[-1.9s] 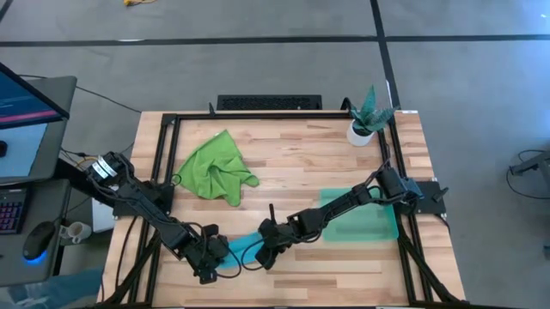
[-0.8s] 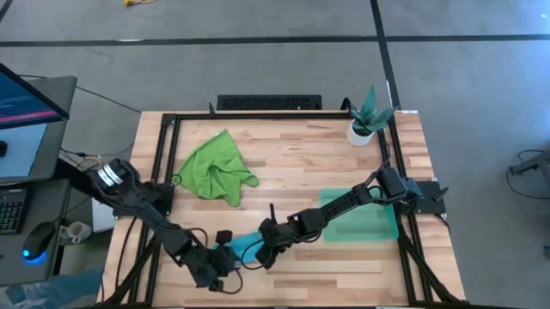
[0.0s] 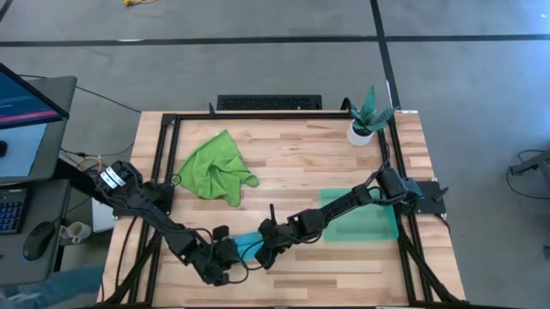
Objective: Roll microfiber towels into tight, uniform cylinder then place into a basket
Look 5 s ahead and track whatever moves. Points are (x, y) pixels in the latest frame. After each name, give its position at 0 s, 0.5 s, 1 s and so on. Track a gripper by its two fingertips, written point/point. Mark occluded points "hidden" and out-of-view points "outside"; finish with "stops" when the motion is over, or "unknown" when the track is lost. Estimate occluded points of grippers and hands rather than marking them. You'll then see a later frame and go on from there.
robot's right gripper: (260, 257)/(264, 253) (261, 257)/(264, 253) (260, 257)/(264, 253) (260, 257)/(264, 253) (260, 257)/(264, 253) (260, 257)/(264, 253) (261, 259)/(264, 255) (261, 259)/(264, 255) (261, 260)/(264, 255) (260, 268)/(263, 260) (270, 264)/(269, 253)

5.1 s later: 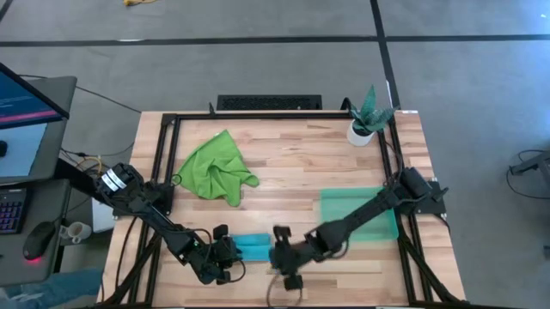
blue microfiber towel: (242, 248) (242, 248) (242, 248) (242, 247) (242, 245) (242, 244) (240, 242) (239, 244) (240, 257) (241, 267) (240, 263)
robot's left gripper: (239, 253)/(239, 259) (239, 253)/(240, 258) (240, 252)/(240, 259) (240, 251)/(240, 260) (240, 251)/(240, 260) (238, 253)/(238, 262) (225, 242)/(224, 251) (222, 240)/(222, 248) (219, 260)/(219, 260) (214, 269)/(214, 270) (214, 269)/(214, 270)
robot's right gripper: (270, 268)/(268, 256) (266, 271)/(261, 259) (264, 258)/(262, 244) (268, 255)/(265, 241) (264, 264)/(261, 250) (264, 257)/(264, 243) (265, 254)/(265, 245) (266, 257)/(266, 250) (268, 278)/(268, 277) (266, 280)/(266, 280) (264, 272)/(264, 271)

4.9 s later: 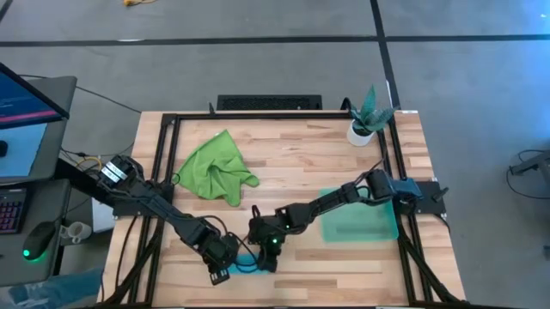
robot's left gripper: (214, 269)/(214, 270) (215, 267)/(215, 268) (215, 267)/(215, 269) (216, 265)/(215, 273) (213, 255)/(212, 262) (231, 252)/(231, 260) (227, 255)/(228, 261) stops
robot's right gripper: (265, 276)/(265, 276) (260, 255)/(260, 255) (258, 251)/(259, 250) (258, 251)/(259, 250) (258, 250)/(258, 250) (258, 250)/(258, 250) (258, 252)/(259, 252) (255, 257)/(257, 255) (254, 259)/(259, 254) (261, 249)/(264, 240) (248, 268)/(247, 256)

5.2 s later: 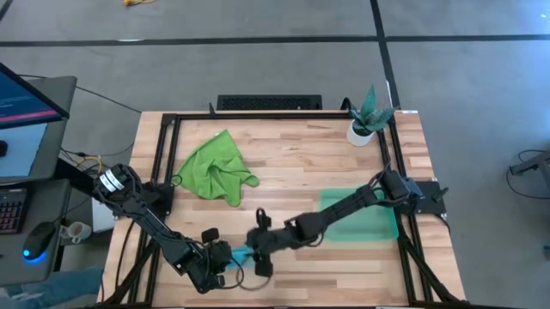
robot's left gripper: (226, 254)/(227, 261) (225, 254)/(227, 261) (227, 253)/(228, 260) (227, 253)/(229, 260) (227, 254)/(228, 261) (223, 254)/(224, 265) (209, 250)/(210, 261) (206, 256)/(206, 266) (205, 248)/(205, 260) (215, 257)/(214, 267) (220, 252)/(219, 261)
robot's right gripper: (245, 257)/(245, 245) (249, 259)/(250, 247) (259, 261)/(260, 253) (258, 267)/(259, 259) (260, 264)/(260, 263) stops

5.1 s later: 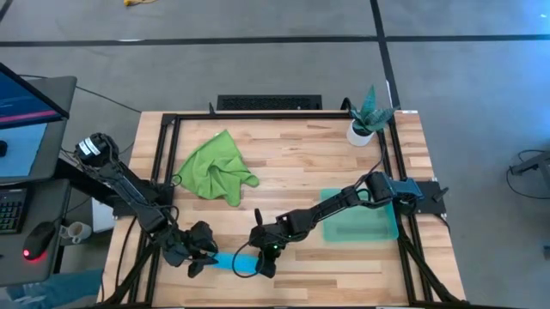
blue microfiber towel: (235, 262) (235, 263) (235, 263) (237, 265) (249, 259) (266, 245) (283, 223) (303, 206) (324, 204) (345, 202) (350, 215)
robot's left gripper: (219, 252)/(219, 262) (215, 249)/(215, 261) (218, 256)/(218, 266) (220, 264)/(219, 265) (233, 262)/(233, 263) (254, 245)/(254, 246) (271, 223)/(271, 223) (295, 204)/(295, 204) (323, 195)/(323, 196) (335, 200)/(335, 200) (333, 214)/(333, 215)
robot's right gripper: (262, 266)/(262, 265) (262, 266)/(262, 265) (262, 266)/(262, 265) (262, 267)/(263, 266) (277, 259)/(277, 258) (297, 240)/(297, 239) (314, 218)/(314, 217) (337, 202)/(337, 201) (361, 195)/(361, 194) (376, 199)/(376, 198) (376, 212)/(377, 211)

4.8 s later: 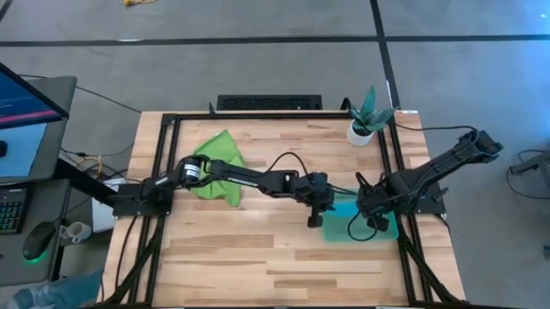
blue microfiber towel: (350, 209) (350, 222) (352, 227) (353, 228) (355, 229) stops
robot's left gripper: (334, 209)/(334, 210) (332, 222)/(332, 223) (331, 226)/(331, 227) (332, 222)/(331, 227) (335, 216)/(333, 222) (331, 216)/(330, 222) (326, 210)/(324, 216) (306, 208)/(305, 215) (278, 204)/(278, 211) (253, 201)/(255, 207) (239, 198)/(241, 203)
robot's right gripper: (377, 207)/(377, 206) (377, 223)/(377, 222) (377, 230)/(378, 229) (387, 229)/(387, 228) (381, 232)/(381, 231) (378, 234)/(381, 226) (385, 233)/(389, 222) (354, 220)/(356, 211) (324, 213)/(324, 205) (315, 190)/(317, 180) (314, 179)/(317, 170)

